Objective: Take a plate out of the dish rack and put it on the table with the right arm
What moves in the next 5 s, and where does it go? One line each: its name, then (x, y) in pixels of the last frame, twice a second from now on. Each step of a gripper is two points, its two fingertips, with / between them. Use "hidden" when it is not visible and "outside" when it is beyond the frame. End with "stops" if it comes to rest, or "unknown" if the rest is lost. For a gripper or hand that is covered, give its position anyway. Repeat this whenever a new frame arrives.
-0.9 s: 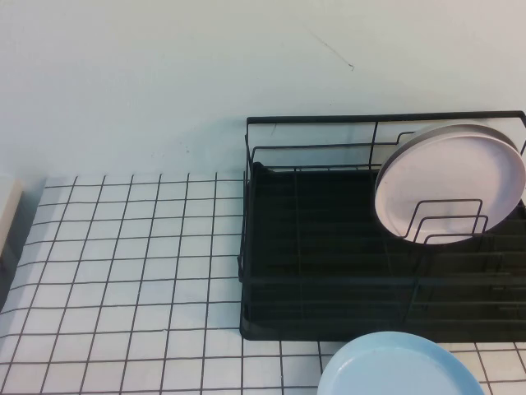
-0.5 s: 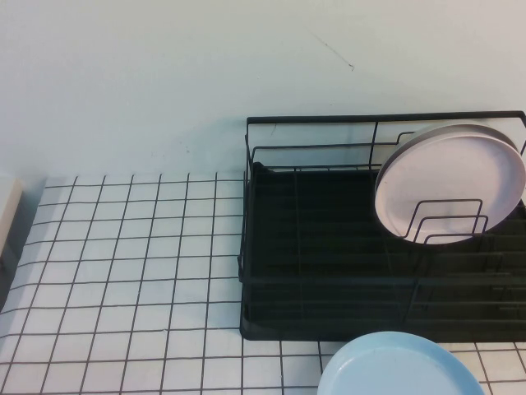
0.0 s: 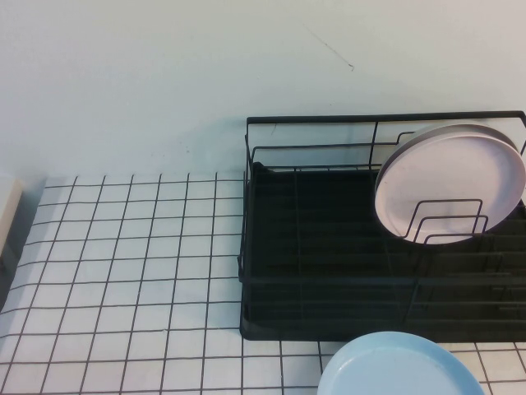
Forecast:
pale pink plate: (450, 188) (450, 188) (450, 188) (450, 188) (450, 188) (450, 188) (449, 188) (460, 178) (474, 165) (459, 259) (436, 379)
black robot gripper: outside outside outside outside outside (510, 157)/(516, 123) (474, 164)/(483, 147) outside outside outside (507, 388)/(510, 393)

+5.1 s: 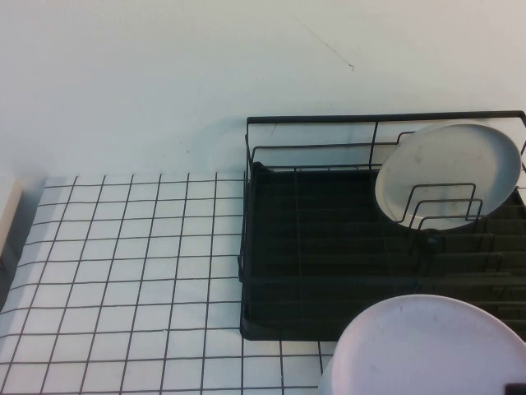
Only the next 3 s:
pale pink plate: (436, 381) (416, 385) (411, 385) (406, 393) stops
black robot gripper: (505, 388)/(507, 393) (473, 389)/(477, 390) (457, 393)/(463, 377) outside outside outside outside

